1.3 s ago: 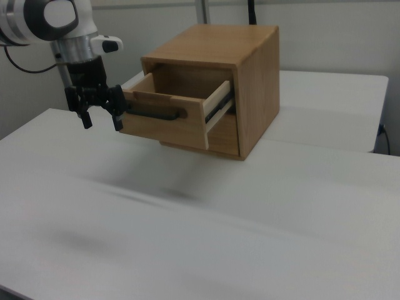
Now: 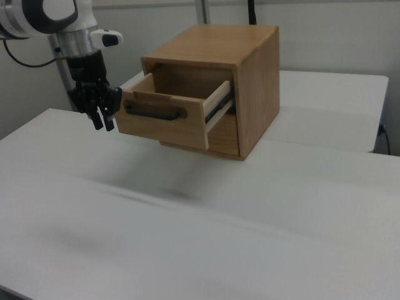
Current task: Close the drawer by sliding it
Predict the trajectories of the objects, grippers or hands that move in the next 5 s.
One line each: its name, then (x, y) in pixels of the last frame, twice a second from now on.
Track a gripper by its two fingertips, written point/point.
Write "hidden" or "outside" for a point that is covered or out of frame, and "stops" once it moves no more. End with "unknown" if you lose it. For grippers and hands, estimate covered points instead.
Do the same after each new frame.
wooden drawer with black handle: (174, 107) (174, 107) (174, 107) (179, 102) (187, 95) (190, 91) (193, 87) stops
gripper: (113, 130)/(101, 129) (109, 138)/(108, 138) (130, 139)/(129, 139) (156, 134)/(155, 134) (182, 107)/(182, 106) (190, 92)/(189, 92) (190, 92)/(189, 92) (168, 117)/(167, 116) (131, 122)/(130, 122) (123, 123)/(114, 121) (131, 122)/(104, 118)

